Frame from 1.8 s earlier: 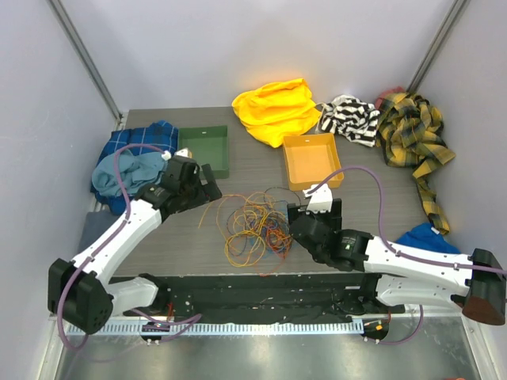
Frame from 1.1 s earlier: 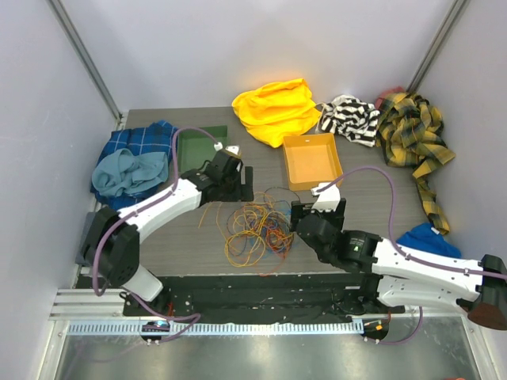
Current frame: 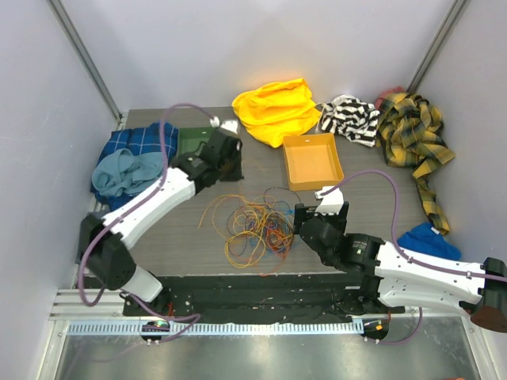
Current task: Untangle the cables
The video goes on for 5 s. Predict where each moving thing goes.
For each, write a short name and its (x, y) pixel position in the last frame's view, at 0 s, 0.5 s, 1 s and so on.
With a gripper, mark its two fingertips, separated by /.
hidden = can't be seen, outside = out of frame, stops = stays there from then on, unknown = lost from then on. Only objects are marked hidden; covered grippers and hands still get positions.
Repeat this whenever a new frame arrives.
yellow cable: (253, 204) (241, 172) (225, 133) (234, 124) (249, 129) (260, 131) (273, 139) (285, 137) (299, 141) (299, 150) (307, 151)
robot's left gripper: (240, 174)/(240, 174) (218, 105)/(219, 105) (193, 52)/(193, 52) (218, 72)/(218, 72) (222, 81)/(222, 81) (215, 100)/(215, 100) (246, 105)/(246, 105) (286, 113)/(287, 113) (300, 134)/(300, 134) (299, 150)/(299, 150) (308, 143)/(308, 143)
robot's right gripper: (298, 213)/(327, 212) (297, 211)/(326, 209) (293, 207)/(321, 205) (262, 199)/(290, 193) (244, 188)/(269, 183) (274, 156)/(274, 156) (303, 110)/(303, 110) (334, 105)/(334, 105) (332, 134)/(332, 134) (334, 157)/(334, 157) (340, 145)/(340, 145)

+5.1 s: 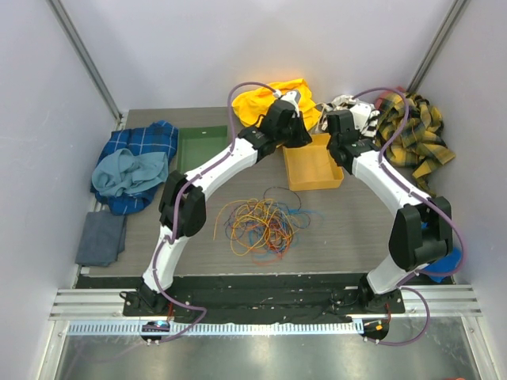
yellow cable: (311, 150) (317, 156) (323, 175) (321, 186) (317, 185) (315, 184) (318, 185) (321, 184) stops
orange tray: (313, 161) (312, 162) (307, 166) (301, 169) (299, 169) (300, 169) (305, 170) (309, 171) stops
robot's left gripper: (309, 140)/(309, 140) (311, 142)/(312, 142) (296, 170)/(296, 170) (281, 166)/(297, 165) (274, 146)/(296, 142) (254, 167)/(267, 165) (267, 181)/(275, 179) (262, 184)/(280, 179) (237, 168)/(259, 161) (225, 197)/(246, 190) (227, 203)/(248, 197)
robot's right gripper: (342, 143)/(342, 143) (343, 144)/(343, 144) (326, 137)/(349, 148) (332, 141)/(354, 153) (331, 168)/(351, 182) (337, 177)/(352, 189) (339, 185)/(353, 196) (342, 192)/(356, 206) (355, 187)/(365, 200) (352, 180)/(362, 192) (350, 178)/(356, 184)

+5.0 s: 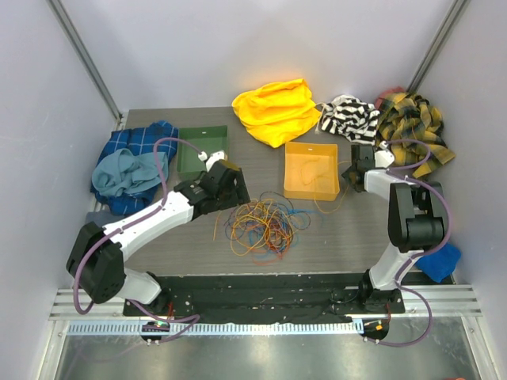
yellow cable: (323, 184) (323, 184) (320, 164) (316, 160) (314, 165) stops
robot's left gripper: (227, 203)/(248, 197) (226, 205)/(247, 199) (229, 208)/(250, 203) (227, 210)/(248, 205) (226, 209)/(246, 204) (220, 207)/(242, 202) (230, 213)/(250, 212) (235, 216)/(255, 217) (247, 212)/(260, 212) (244, 207)/(260, 207) (233, 214)/(253, 216)
robot's right gripper: (350, 178)/(356, 184) (354, 178)/(354, 178) (354, 128)/(354, 128) (334, 140)/(334, 140) (323, 144)/(340, 151) (312, 159)/(329, 164) (301, 199)/(316, 201) (301, 201)/(316, 203) (304, 202)/(319, 204) stops

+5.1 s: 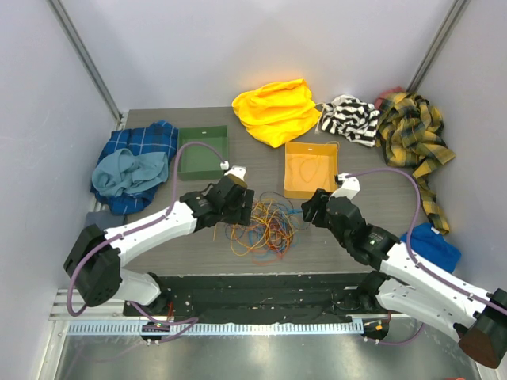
yellow cable: (246, 221) (246, 221) (246, 221) (247, 221) (247, 221) (250, 212) (249, 168) (254, 159) (254, 155) (253, 158) (242, 172)
robot's left gripper: (229, 213)/(249, 217) (232, 205)/(250, 211) (241, 209)/(256, 214) (235, 213)/(254, 219) (255, 208)/(272, 214) (265, 193)/(265, 193) (251, 94)/(251, 94) (251, 85)/(252, 85) (266, 101)/(266, 101) (260, 109)/(261, 109) (251, 116)/(252, 116)
robot's right gripper: (303, 205)/(318, 207) (302, 204)/(317, 206) (303, 205)/(318, 207) (304, 205)/(318, 207) (303, 205)/(317, 207) (305, 204)/(319, 206) (303, 202)/(317, 204) (280, 196)/(296, 194) (250, 197)/(271, 190) (250, 186)/(272, 183) (243, 171)/(249, 171)

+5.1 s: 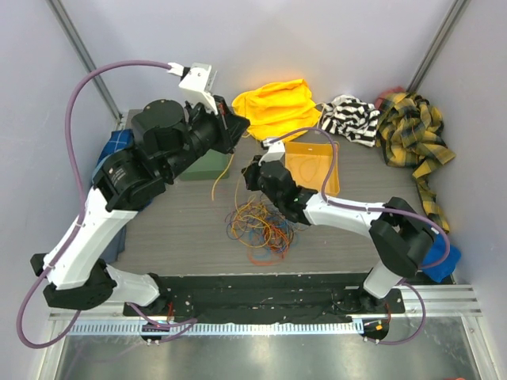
yellow cable: (239, 174) (234, 169) (216, 166) (196, 160) (183, 157) (193, 168) (190, 164) (187, 151) (191, 147) (226, 159) (263, 158)
robot's left gripper: (248, 120)/(248, 120) (221, 125)/(222, 126) (180, 89)/(180, 89) (146, 81)/(146, 81) (118, 74)/(119, 74) (159, 79)/(160, 79) (166, 84)/(166, 84) (172, 89)/(173, 89) (172, 97)/(173, 97) (195, 113)/(196, 113) (276, 114)/(276, 114)
robot's right gripper: (245, 170)/(245, 170) (258, 125)/(277, 123) (260, 217)/(277, 211) (273, 216)/(273, 216) (280, 188)/(280, 188) (256, 211)/(276, 204) (229, 215)/(246, 203) (217, 212)/(231, 201) (221, 199)/(221, 199) (237, 131)/(237, 131) (290, 142)/(290, 142)

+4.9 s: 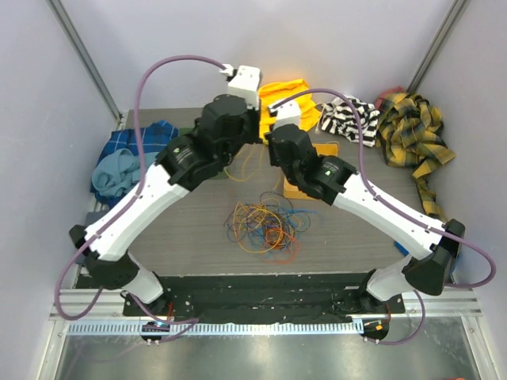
yellow cable: (252, 161) (289, 154) (302, 157) (313, 154) (312, 160) stops
robot's left gripper: (258, 116)/(259, 116) (315, 134)/(316, 134) (315, 127)/(315, 127) (326, 116)/(326, 116) (312, 141)/(322, 140) (304, 142)/(317, 140) (254, 150)/(271, 147) (209, 191)/(226, 188) (201, 203)/(218, 199) stops
robot's right gripper: (276, 141)/(276, 141) (323, 145)/(323, 145) (319, 151)/(319, 151) (321, 139)/(321, 139) (320, 156)/(330, 157) (316, 157)/(330, 158) (297, 183)/(309, 183) (268, 210)/(279, 208) (272, 213)/(273, 212) (270, 153)/(271, 153) (277, 133)/(291, 131)

